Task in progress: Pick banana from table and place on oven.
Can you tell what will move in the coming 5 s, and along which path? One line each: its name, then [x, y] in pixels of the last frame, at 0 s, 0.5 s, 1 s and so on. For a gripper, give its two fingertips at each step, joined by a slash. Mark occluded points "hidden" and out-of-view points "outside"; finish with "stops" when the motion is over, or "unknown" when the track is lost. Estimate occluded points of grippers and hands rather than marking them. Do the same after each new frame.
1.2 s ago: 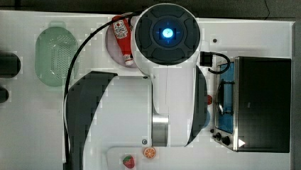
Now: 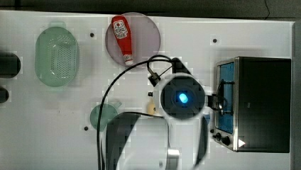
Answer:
peeled toy banana: [154, 102] [154, 102] [154, 102] [154, 102] [154, 102] [158, 102] [168, 102] [181, 97] hidden [265, 123] hidden
gripper: [174, 106]/[158, 85] [166, 110]/[153, 94] [166, 105]/[154, 90] [165, 111]/[155, 100] [162, 99]/[157, 93] [164, 106]/[157, 98] [173, 107]/[164, 97] [191, 93]/[182, 82] [254, 111]/[247, 103] [291, 130]/[275, 116] [283, 112]/[260, 96]

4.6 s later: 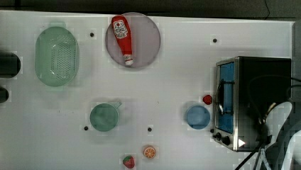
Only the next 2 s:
gripper: [292, 129]/[274, 113] [283, 112]/[259, 96] [256, 109]/[231, 90] [187, 120]/[158, 92] [165, 126]/[138, 99]

